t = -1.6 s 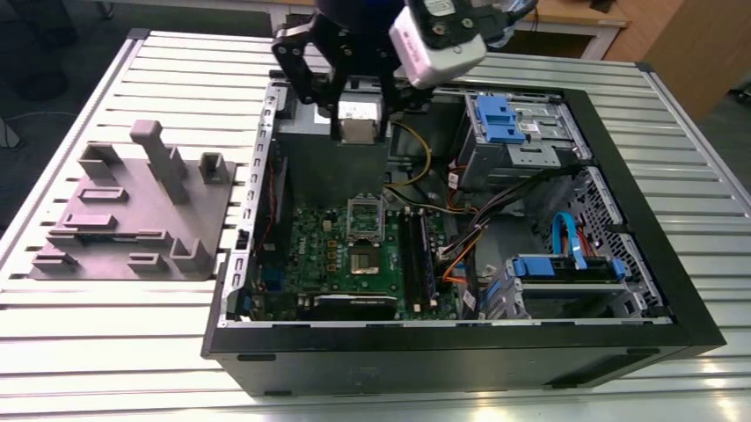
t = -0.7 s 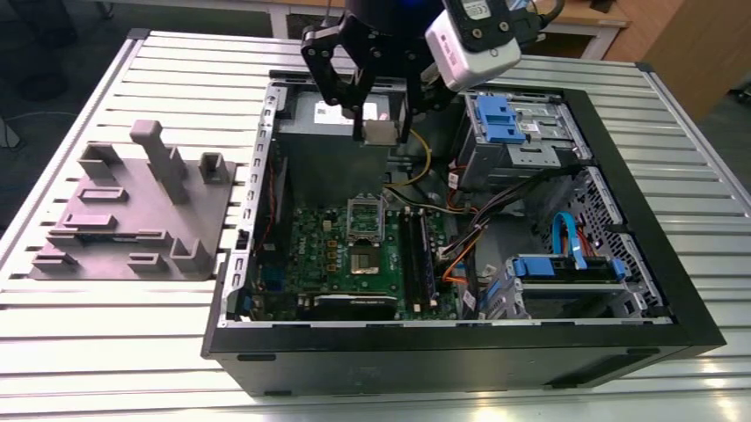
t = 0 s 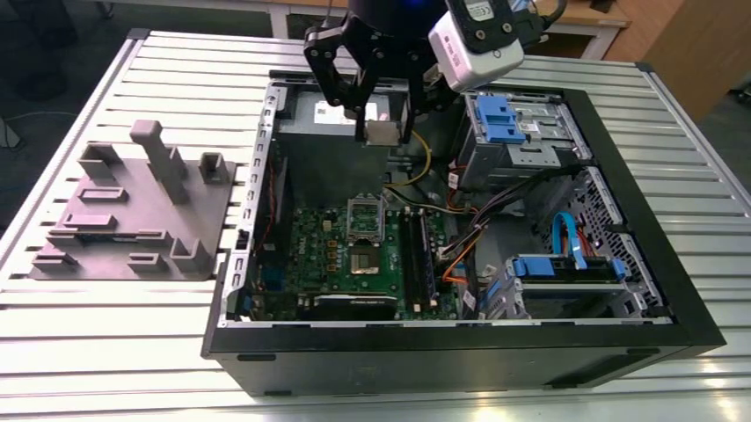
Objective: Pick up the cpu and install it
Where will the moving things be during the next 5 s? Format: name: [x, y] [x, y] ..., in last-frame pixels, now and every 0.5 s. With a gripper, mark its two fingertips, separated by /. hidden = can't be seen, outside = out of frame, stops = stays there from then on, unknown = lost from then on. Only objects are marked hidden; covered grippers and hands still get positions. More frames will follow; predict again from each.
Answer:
silver square CPU: [383, 132] [383, 133] [383, 135] [383, 137] [384, 140] [385, 143] [384, 146] [383, 151] [382, 156] [381, 161] [381, 162]
gripper: [402, 139]/[363, 138] [402, 139]/[363, 138] [402, 139]/[363, 138] [404, 139]/[365, 137] [406, 141]/[368, 140] [405, 148]/[367, 147] [404, 151]/[367, 150] [402, 157]/[365, 156] [401, 163]/[365, 162] [400, 166]/[365, 166] [400, 169]/[364, 168]

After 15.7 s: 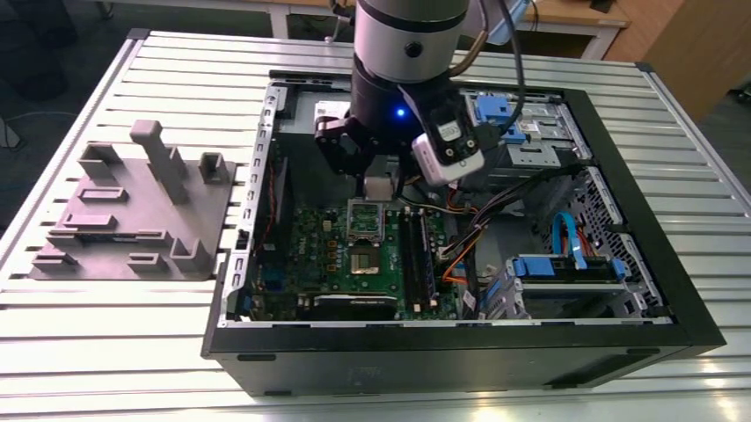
silver square CPU: [378, 189] [378, 190] [378, 191] [378, 193] [378, 194] [378, 195] [377, 195] [377, 201] [377, 209] [376, 218] [376, 228]
gripper: [397, 195]/[364, 194] [396, 198]/[364, 197] [396, 199]/[364, 199] [396, 200]/[364, 199] [396, 200]/[364, 200] [396, 200]/[364, 200] [396, 201]/[364, 201] [396, 206]/[364, 205] [395, 215]/[364, 214] [394, 222]/[363, 222] [394, 233]/[363, 233]

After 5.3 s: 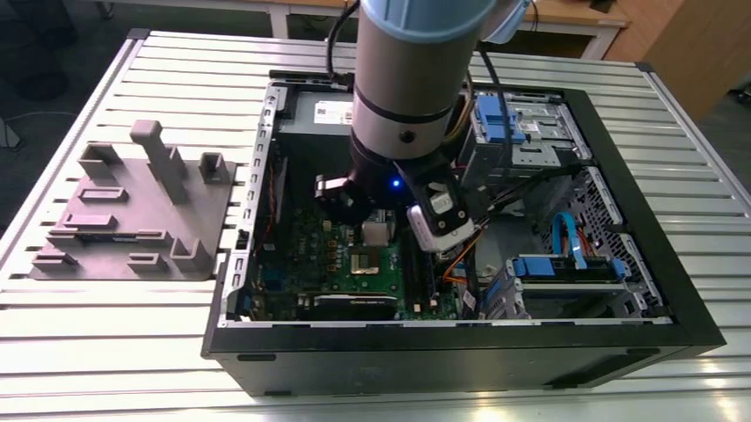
silver square CPU: [375, 233] [375, 236] [374, 240] [374, 245] [373, 248] [372, 251] [370, 253] [370, 254] [368, 256] stops
gripper: [394, 240]/[363, 240] [394, 243]/[363, 243] [394, 245]/[363, 246] [393, 250]/[362, 250] [392, 254]/[362, 254] [391, 257]/[361, 258] [388, 259]/[359, 259] [388, 260]/[359, 260] [387, 262]/[358, 262] stops

